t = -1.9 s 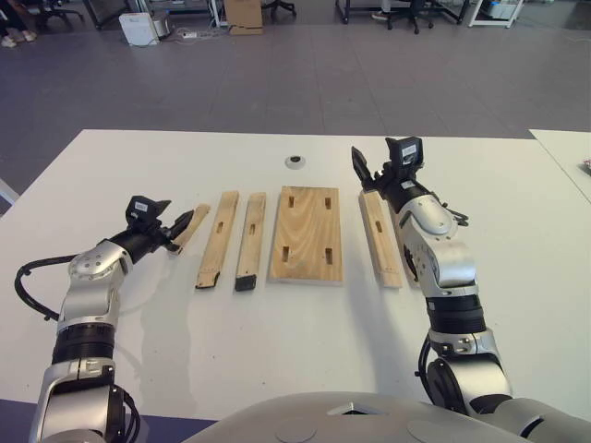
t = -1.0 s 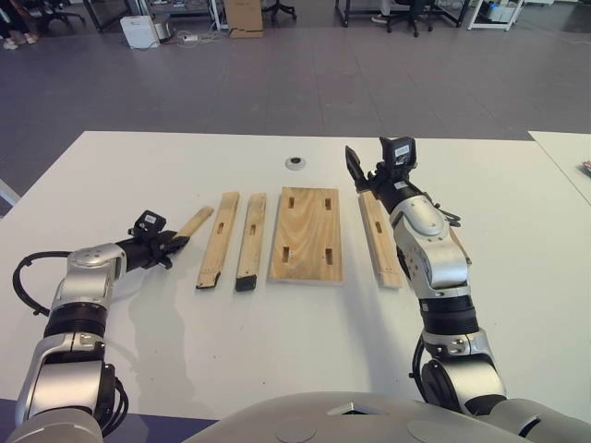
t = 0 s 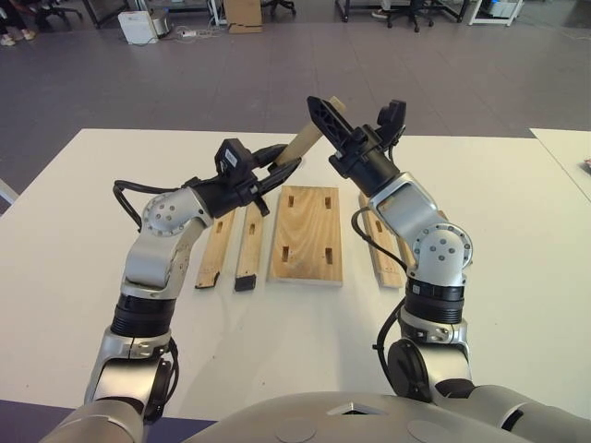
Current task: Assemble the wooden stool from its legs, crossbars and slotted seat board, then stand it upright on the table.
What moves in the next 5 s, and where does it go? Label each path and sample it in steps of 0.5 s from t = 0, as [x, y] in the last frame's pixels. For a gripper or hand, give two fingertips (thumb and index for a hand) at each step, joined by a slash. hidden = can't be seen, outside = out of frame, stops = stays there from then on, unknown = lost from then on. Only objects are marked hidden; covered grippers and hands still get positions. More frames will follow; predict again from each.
short wooden crossbar: [307, 135] [307, 132] [389, 186] [391, 197] [389, 203] [385, 208] [381, 211] [378, 209] [380, 188] [388, 154] [391, 125]
plain slotted wooden leg: [380, 238] [380, 238] [380, 238] [379, 237] [379, 237] [378, 240] [377, 243] [376, 241] [373, 221] [369, 189] [359, 161]
left gripper: [289, 145]/[301, 159] [289, 139]/[302, 154] [205, 160]/[228, 165] [199, 161]/[223, 165] [200, 162]/[223, 165] [203, 163]/[226, 167] [203, 164]/[226, 169] [204, 163]/[228, 168] [208, 156]/[231, 161] [211, 146]/[232, 150] [217, 134]/[235, 136]
right gripper: [308, 97]/[324, 100] [322, 92]/[334, 94] [393, 160]/[403, 160] [395, 172]/[405, 173] [392, 178]/[402, 179] [385, 184]/[395, 185] [381, 188]/[391, 188] [374, 204]/[393, 202] [368, 206]/[393, 202] [365, 192]/[388, 186] [358, 182]/[379, 174]

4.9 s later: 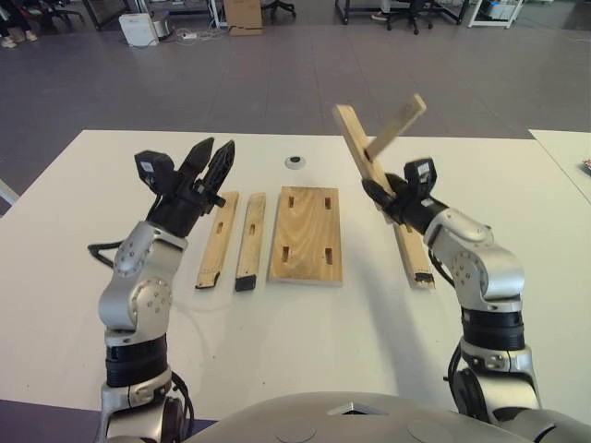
short wooden crossbar: [394, 127] [378, 116] [362, 104] [332, 114] [300, 131] [275, 168] [267, 185] stops
plain slotted wooden leg: [367, 163] [326, 154] [286, 144] [263, 147] [244, 152] [236, 173] [258, 164] [281, 136] [299, 120] [364, 198] [375, 225]
left gripper: [213, 138]/[234, 140] [231, 119]/[239, 117] [248, 100]/[244, 94] [238, 102]/[236, 98] [221, 110]/[225, 109] [217, 131]/[224, 140] [239, 115]/[241, 128] [260, 80]/[257, 89] [233, 73]/[235, 74] [175, 139]/[199, 124] [174, 162]/[210, 152]
right gripper: [363, 181]/[385, 174] [338, 188]/[356, 174] [313, 194]/[326, 174] [321, 187]/[333, 169] [338, 176]/[349, 162] [357, 166]/[370, 154] [337, 168]/[346, 150] [305, 183]/[317, 158] [311, 166]/[330, 149] [359, 217]/[378, 213] [363, 232]/[393, 230]

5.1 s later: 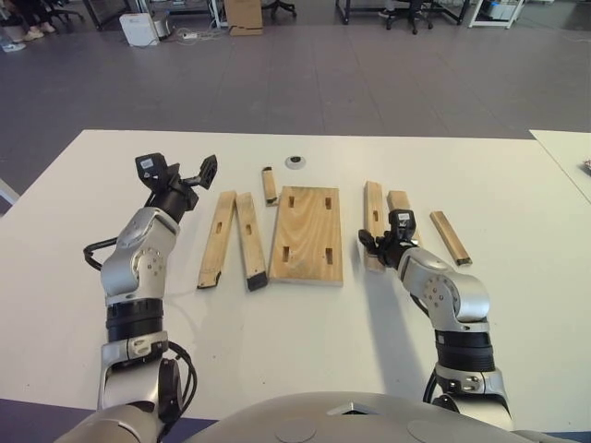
short wooden crossbar: [269, 185] [269, 185] [269, 185] [267, 193] [264, 198] [258, 200] stops
left gripper: [177, 163]/[215, 155] [238, 183]/[273, 182] [242, 186]/[275, 197] [237, 189]/[261, 205] [238, 191]/[259, 209] [248, 192]/[273, 206] [244, 191]/[266, 209] [241, 191]/[262, 209] [240, 191]/[261, 209] [239, 179]/[262, 197] [239, 183]/[255, 192]
right gripper: [361, 232]/[394, 230] [355, 216]/[388, 213] [349, 216]/[382, 213] [348, 217]/[382, 214] [347, 217]/[381, 214] [346, 216]/[379, 213] [343, 216]/[377, 212] [340, 216]/[373, 213] [338, 217]/[371, 213] [335, 216]/[368, 212] [331, 213]/[364, 209]
human hand: outside outside [416, 0]/[374, 42] outside outside outside outside outside [185, 0]/[42, 44] outside [328, 0]/[288, 35]

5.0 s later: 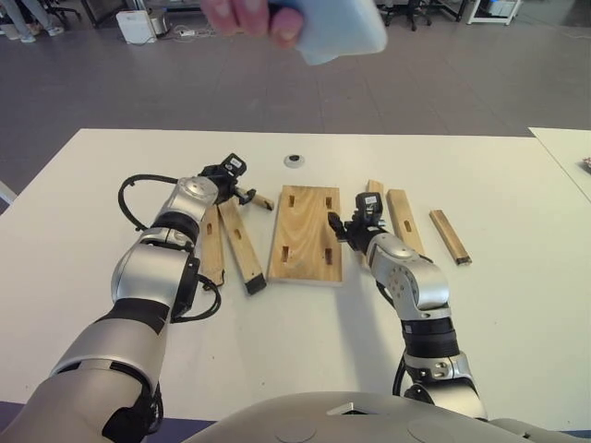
short wooden crossbar: [254, 197] [247, 211] [245, 218] [249, 218] [254, 217] stops
wooden leg with torn tape: [211, 240] [211, 240] [211, 240] [211, 240] [211, 240] [206, 241] [202, 241] stops
wooden leg with black tip: [240, 244] [240, 245] [240, 246] [240, 246] [240, 246] [233, 247] [227, 249] [222, 250] stops
left gripper: [239, 183]/[255, 192] [230, 171]/[254, 188] [226, 172]/[256, 190] [229, 193]/[265, 202] [233, 213]/[273, 213] [237, 203]/[270, 209] [242, 193]/[266, 204] [243, 192]/[261, 206] [241, 197]/[257, 211] [245, 191]/[261, 204] [246, 188]/[266, 201]
right gripper: [331, 213]/[364, 209] [332, 211]/[366, 208] [334, 211]/[367, 208] [335, 213]/[368, 209] [336, 214]/[369, 210] [338, 213]/[371, 210] [339, 213]/[372, 210] [341, 213]/[374, 211] [343, 214]/[376, 212] [347, 216]/[379, 215] [352, 217]/[382, 217]

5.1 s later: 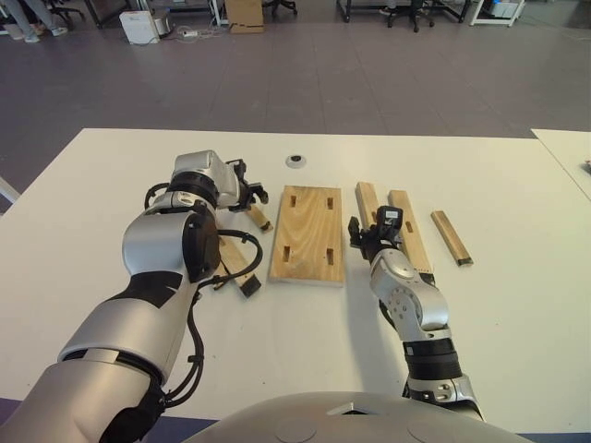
short wooden crossbar: [256, 214] [256, 214] [211, 217] [228, 55] hidden hidden hidden hidden [291, 7] [291, 6] [306, 3]
wooden leg with torn tape: [199, 243] [199, 243] [173, 251] [169, 251] [169, 251] hidden [169, 251] [169, 251] [169, 251] [169, 251] hidden
wooden leg with black tip: [222, 250] [222, 250] [198, 255] [197, 254] [197, 254] hidden [197, 254] stops
left gripper: [246, 187]/[267, 201] [248, 201]/[260, 209] [209, 207]/[219, 210] [226, 42]/[233, 49] outside outside outside outside [253, 0]/[273, 0] [253, 0]/[277, 0] [209, 42]/[234, 38]
right gripper: [354, 217]/[383, 217] [356, 219]/[386, 219] [358, 221]/[389, 221] [353, 183]/[389, 181] [361, 54]/[380, 62] [311, 41]/[356, 21] [291, 31]/[338, 3] [295, 19]/[335, 2] [300, 6]/[333, 0] [298, 5]/[324, 0] [319, 1]/[341, 0]

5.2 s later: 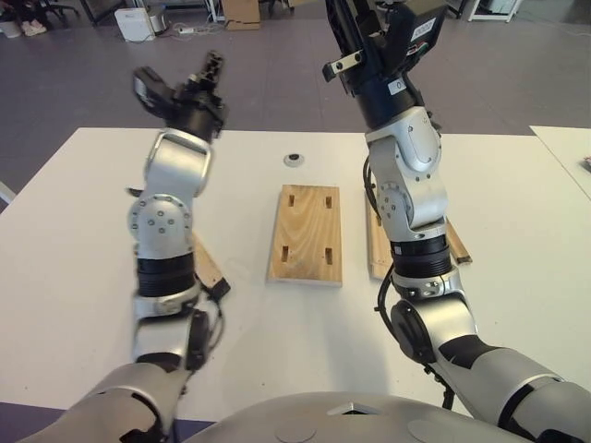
short wooden crossbar: [312, 1] [279, 66] [302, 83] [333, 89] [402, 182] [393, 194] [387, 202] [385, 207] stops
left gripper: [192, 58]/[217, 53] [224, 24]/[257, 59] [211, 49]/[243, 74] [178, 67]/[213, 80] [164, 170]/[197, 163] [173, 172]/[204, 164] [175, 174]/[206, 168] [175, 175]/[207, 168] [176, 174]/[207, 167] [175, 176]/[205, 168] [175, 179]/[204, 171]
right gripper: [328, 0]/[347, 0] [281, 49]/[292, 41] [302, 59]/[313, 52] [332, 55]/[344, 51] [406, 158]/[416, 154] [399, 172]/[409, 167] [388, 182]/[399, 178] [384, 189]/[394, 186] [381, 194]/[395, 188] [377, 217]/[401, 209] [374, 237]/[406, 231]

